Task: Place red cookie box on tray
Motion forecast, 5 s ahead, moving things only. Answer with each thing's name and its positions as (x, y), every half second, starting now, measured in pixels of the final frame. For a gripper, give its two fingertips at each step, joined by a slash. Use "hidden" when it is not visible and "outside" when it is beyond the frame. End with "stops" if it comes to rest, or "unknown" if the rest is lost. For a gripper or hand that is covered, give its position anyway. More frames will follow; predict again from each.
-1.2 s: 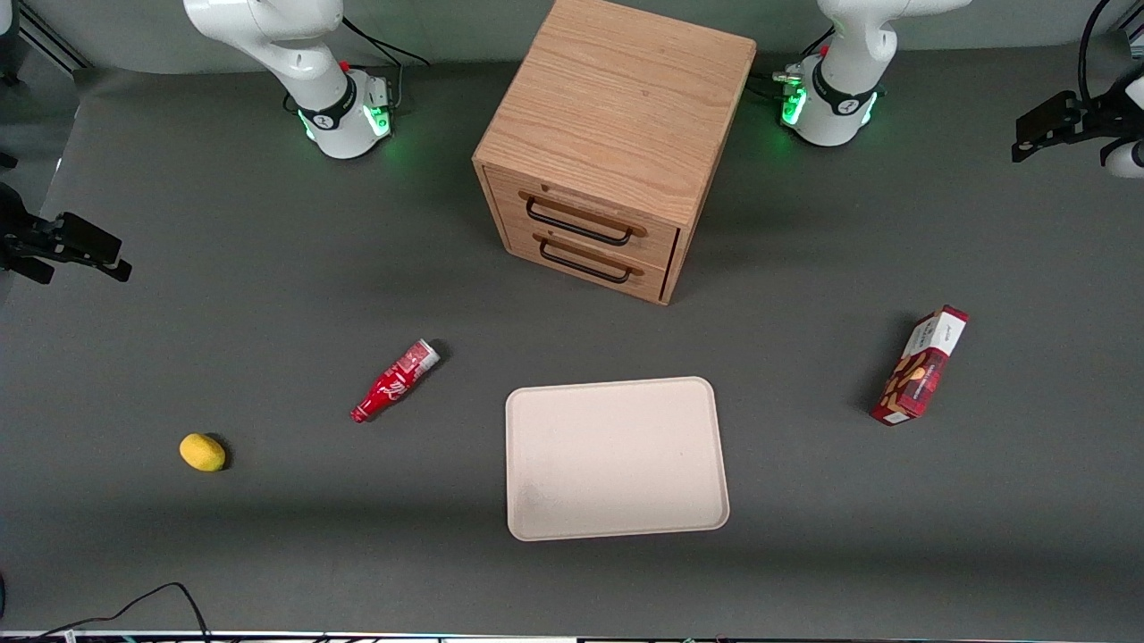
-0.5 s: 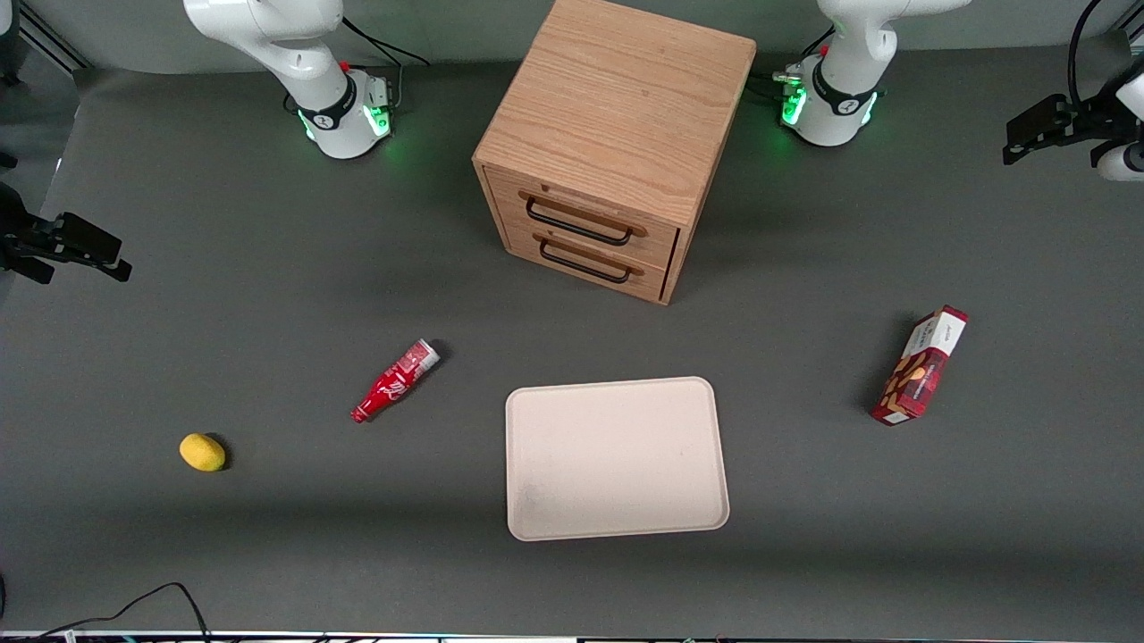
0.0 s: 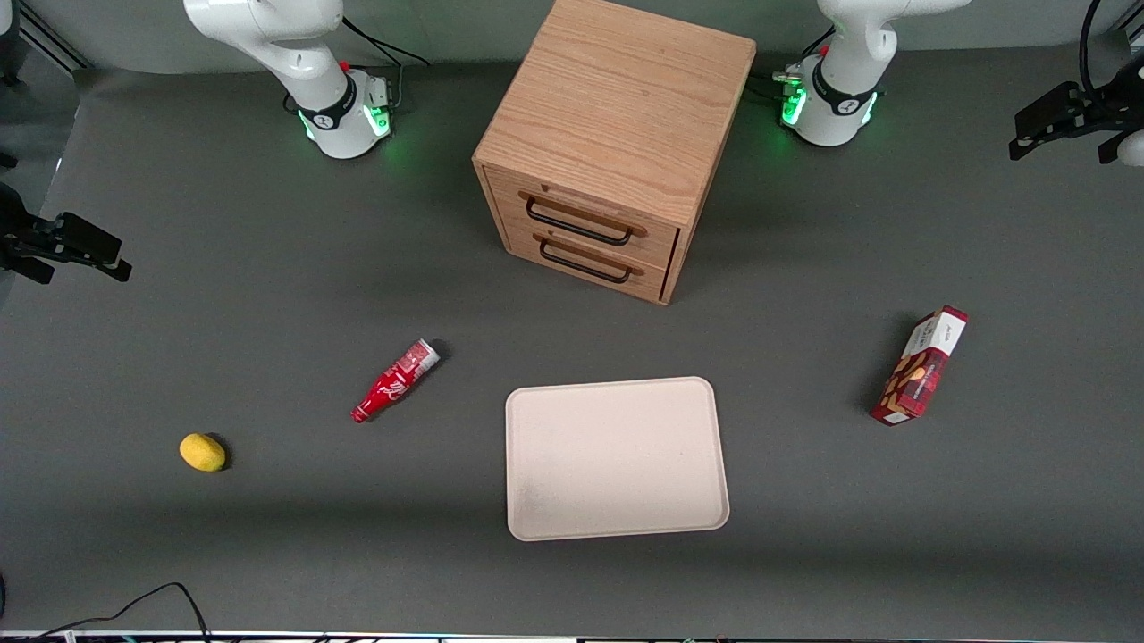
red cookie box: (921, 366) (921, 366) (921, 366) (921, 366) (921, 366) (919, 366) (921, 366) (964, 349) (1004, 310) (924, 310) (801, 368)
gripper: (1015, 153)/(1097, 157) (1050, 164)/(1136, 177) (1045, 241)/(1111, 274) (958, 325)/(1004, 358) (919, 341)/(963, 369) (904, 349)/(934, 369) (911, 357)/(923, 365) (951, 348)/(963, 355) (1018, 293)/(1033, 299) (898, 288)/(914, 290) (780, 364)/(796, 363)

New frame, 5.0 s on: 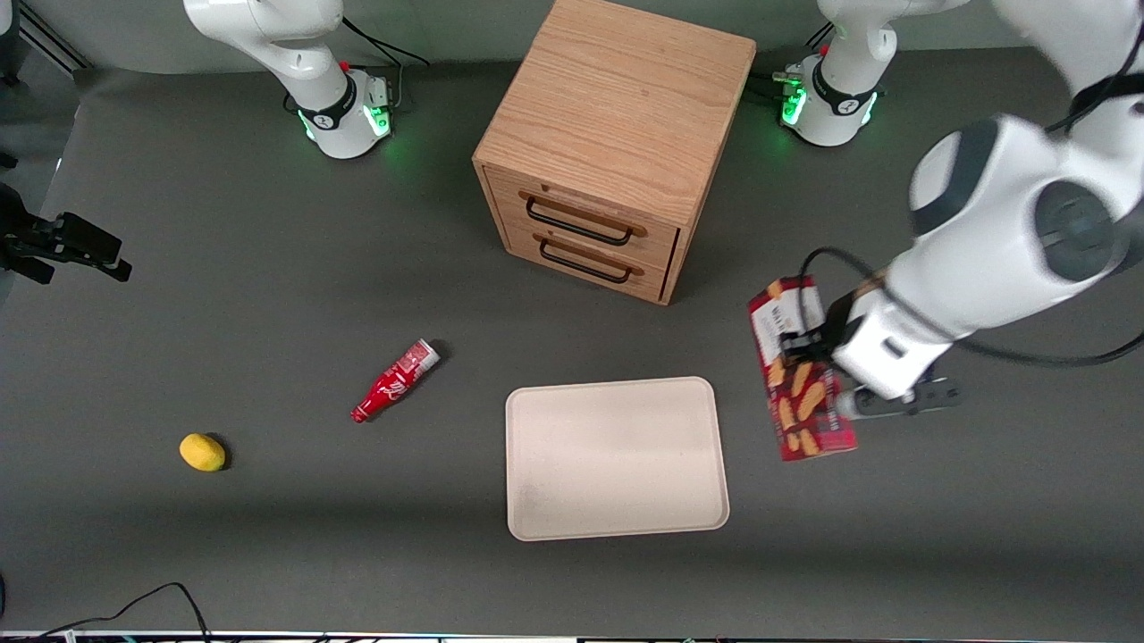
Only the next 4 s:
red cookie box: (801, 368) (763, 400) (726, 431) (709, 443) stops
gripper: (780, 364)/(796, 363) (722, 423)/(736, 421) (701, 436)/(714, 435) (698, 436)/(711, 435) (683, 436)/(730, 432) (694, 428)/(749, 420) (775, 364)/(839, 353) (937, 251)/(1014, 245) (1005, 170)/(1083, 169)

